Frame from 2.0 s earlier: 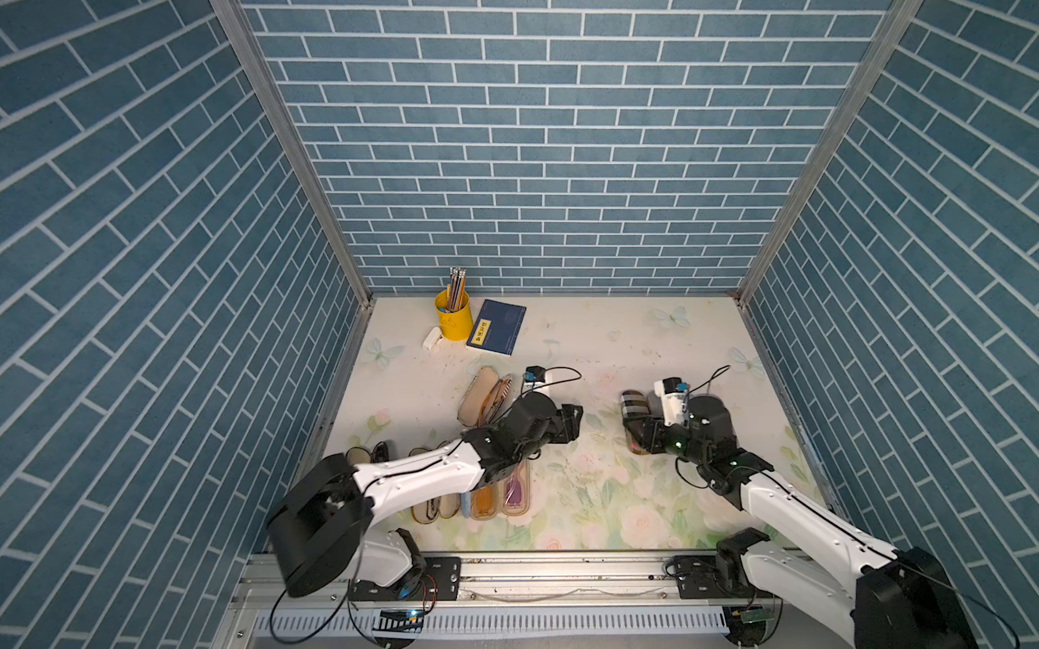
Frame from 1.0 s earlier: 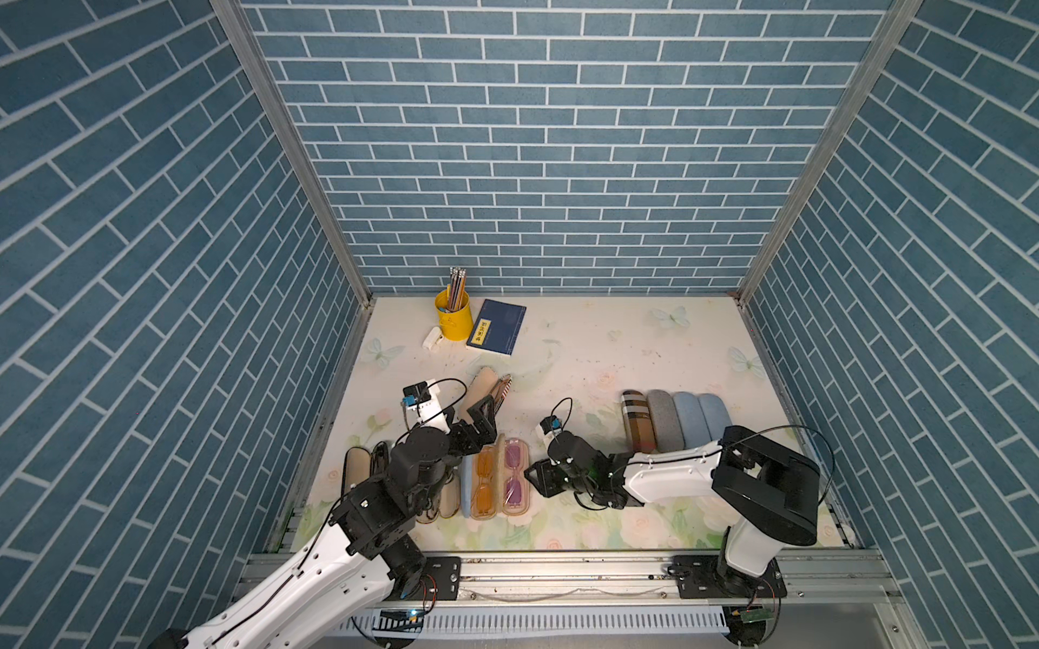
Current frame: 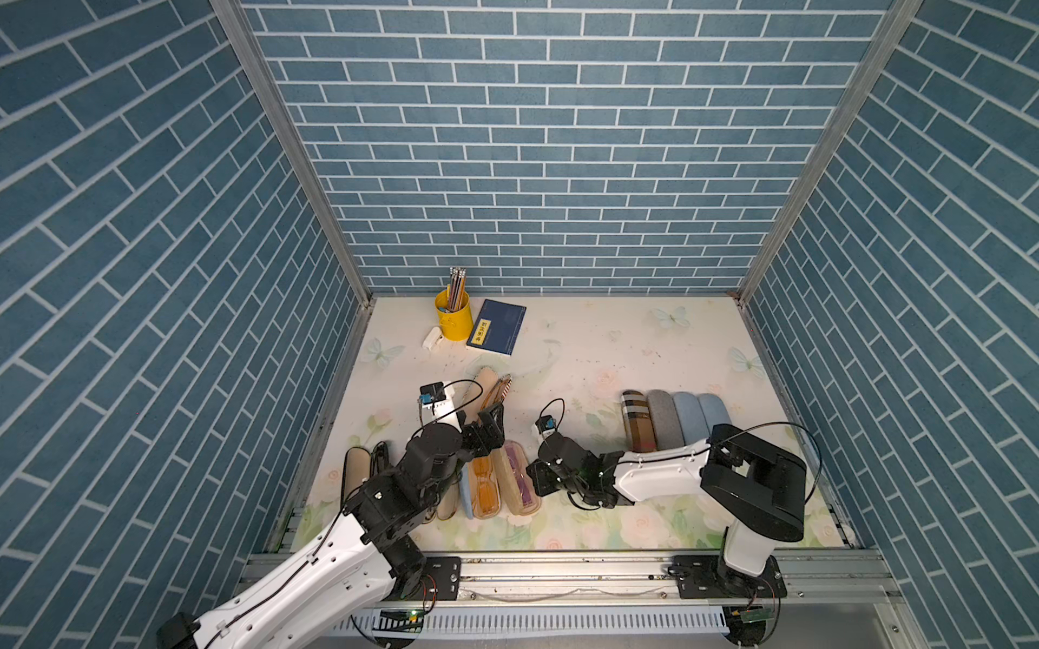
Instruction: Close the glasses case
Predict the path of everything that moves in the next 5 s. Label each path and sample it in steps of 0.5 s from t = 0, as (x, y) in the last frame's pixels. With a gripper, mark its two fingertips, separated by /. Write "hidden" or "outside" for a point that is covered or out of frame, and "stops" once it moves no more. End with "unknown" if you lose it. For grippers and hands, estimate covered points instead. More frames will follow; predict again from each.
tan case with pink glasses: (518, 477) (544, 469) (574, 451) (588, 436) (592, 430) (593, 427) stops
robot's left gripper: (465, 413)/(501, 405) (491, 417)/(524, 414) (512, 418)/(544, 418) (521, 420)/(552, 421) (529, 427)/(559, 428) (545, 433)/(572, 434) (564, 426)/(588, 426) (567, 424)/(587, 424) (578, 424)/(591, 424) stops
robot's right gripper: (528, 471)/(532, 469) (556, 462)/(558, 461) (587, 446)/(588, 446) (599, 435)/(600, 435) (610, 426)/(612, 426) (613, 423)/(617, 424) (611, 414)/(618, 414) (610, 414)/(616, 414) (610, 425)/(615, 425) stops

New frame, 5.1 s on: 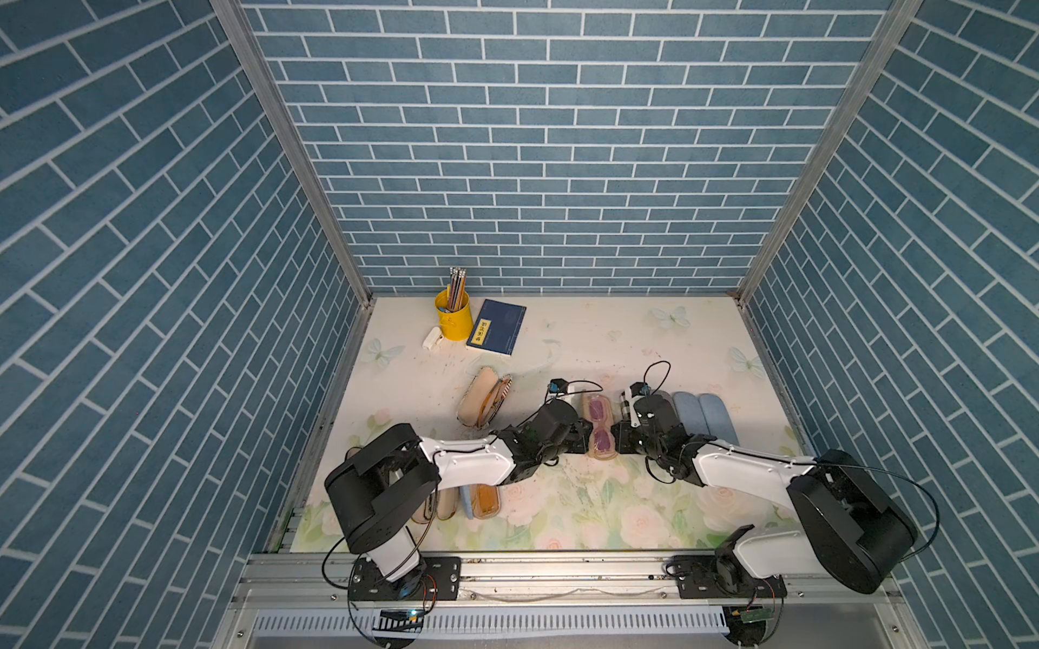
robot's left gripper: (583, 425)/(592, 425) (585, 425)/(591, 425) (590, 421)/(596, 421) (595, 419)/(600, 419) (597, 418)/(602, 418) (598, 418)/(603, 418) (602, 418)/(608, 418) stops

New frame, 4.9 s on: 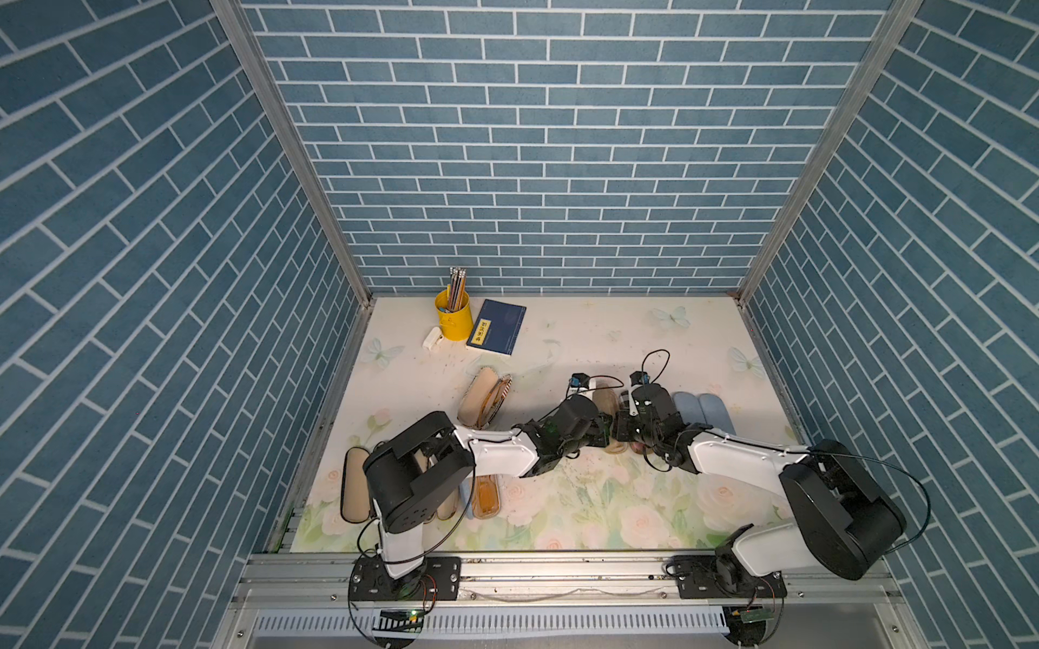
blue case with orange glasses: (481, 482) (481, 482) (481, 482) (481, 482) (481, 482) (482, 482) (484, 482) (489, 480) (508, 473) (535, 456) (546, 442)
robot's left gripper: (606, 420)/(611, 420) (617, 427)/(622, 427) (595, 414)/(617, 416) (477, 389)/(512, 381) (455, 411)/(491, 401) (454, 414)/(490, 404) (457, 416)/(493, 408) (460, 416)/(496, 409) (474, 416)/(508, 410) (485, 415)/(517, 411) (494, 418)/(523, 415)
robot's right gripper: (614, 417)/(615, 417) (638, 398)/(642, 398) (634, 399)/(645, 400) (530, 455)/(544, 449) (491, 472)/(504, 464) (492, 477)/(503, 471) (493, 475)/(500, 471) (495, 474)/(497, 473) (520, 464)/(521, 464) (547, 450)/(547, 449) (563, 432)/(564, 432)

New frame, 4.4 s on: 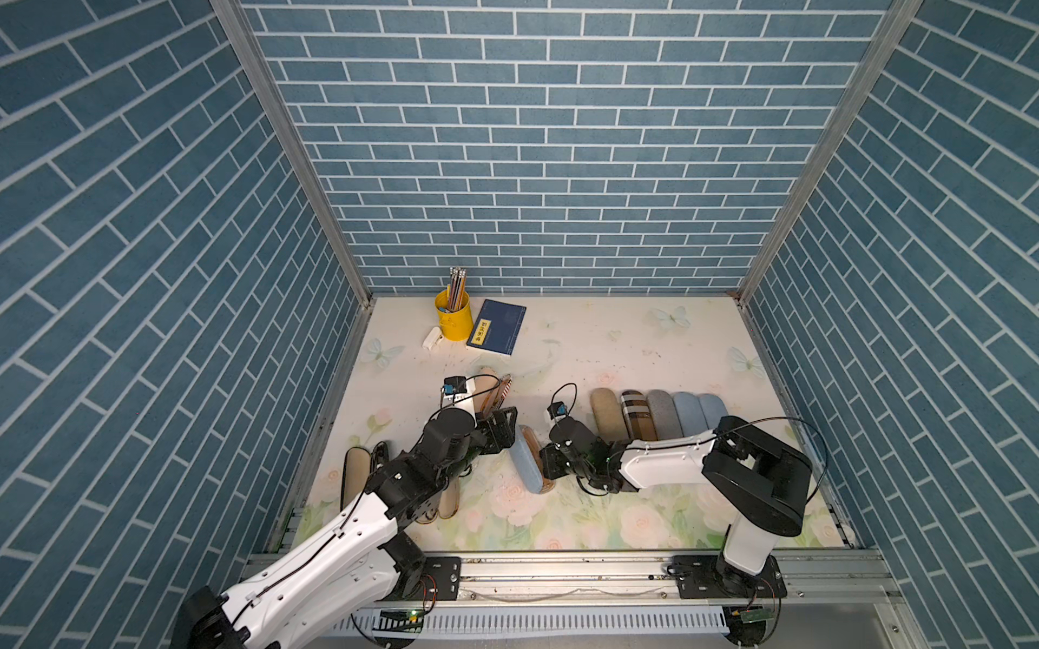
blue case with orange glasses: (532, 459) (544, 445) (555, 430) (563, 421) (568, 419) stops
robot's left gripper: (483, 415)/(515, 410) (493, 415)/(523, 412) (500, 420)/(529, 418) (511, 423)/(539, 422) (527, 430)/(553, 430) (544, 423)/(569, 423) (551, 423)/(571, 423) stops
robot's right gripper: (542, 453)/(543, 453) (560, 435)/(561, 435) (571, 424)/(572, 424) (575, 421)/(576, 421) (582, 417)/(583, 417) stops

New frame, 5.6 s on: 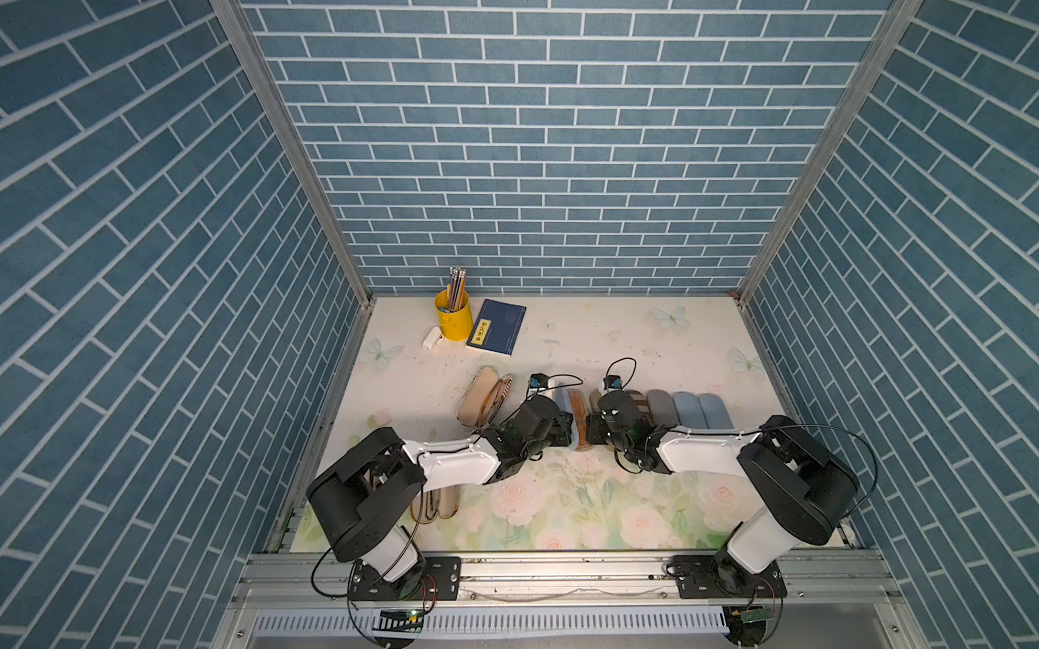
robot's left gripper: (565, 418)/(572, 417) (567, 417)/(574, 417) (569, 415)/(576, 415) (575, 412)/(582, 412) (587, 415)/(593, 415) (584, 417)/(593, 417) (572, 416)/(590, 415) (554, 427)/(572, 425) (547, 424)/(564, 421) (546, 427)/(563, 424) (558, 413)/(573, 411)
robot's right gripper: (587, 420)/(590, 420) (588, 420)/(591, 420) (588, 420)/(591, 420) (589, 419)/(593, 419) (596, 403)/(606, 404) (601, 407)/(614, 407) (604, 411)/(619, 412) (598, 420)/(608, 421) (587, 418)/(597, 418) (587, 409)/(598, 409) (607, 411)/(612, 412)

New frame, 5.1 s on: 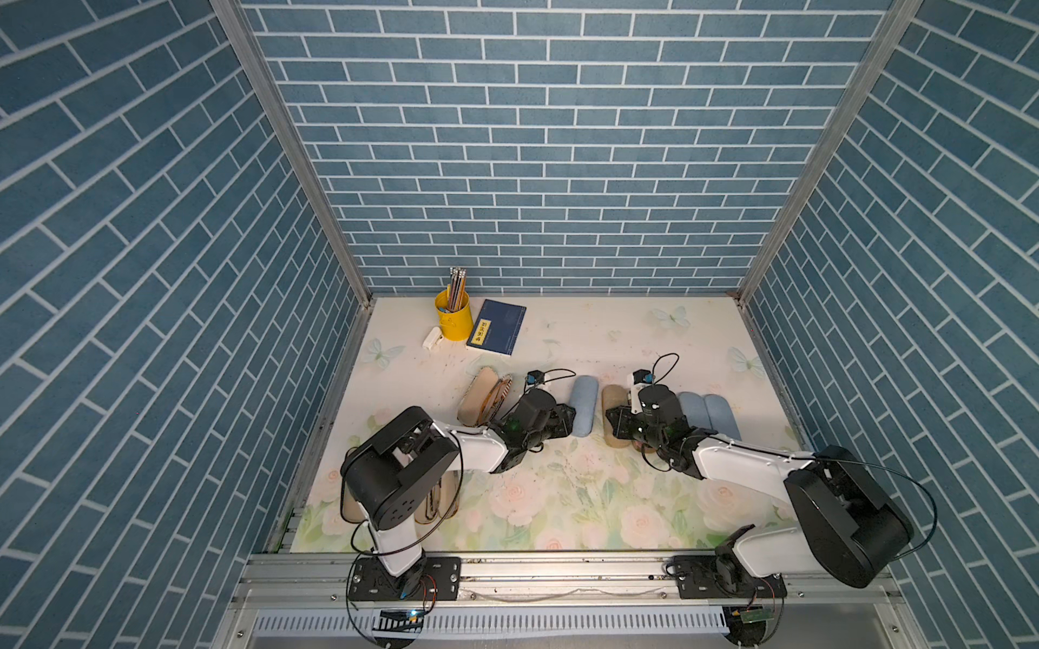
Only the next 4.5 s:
robot's left gripper: (560, 412)/(574, 410) (572, 410)/(585, 409) (582, 406)/(596, 406) (574, 413)/(593, 413) (537, 388)/(564, 387) (474, 394)/(508, 386) (465, 401)/(499, 393) stops
robot's right gripper: (608, 413)/(612, 413) (612, 414)/(617, 414) (613, 415)/(617, 415) (613, 413)/(619, 413) (572, 415)/(581, 414) (519, 417)/(530, 416) (498, 406)/(509, 405) (492, 405)/(503, 404) (498, 407)/(505, 407) (501, 408)/(506, 408)

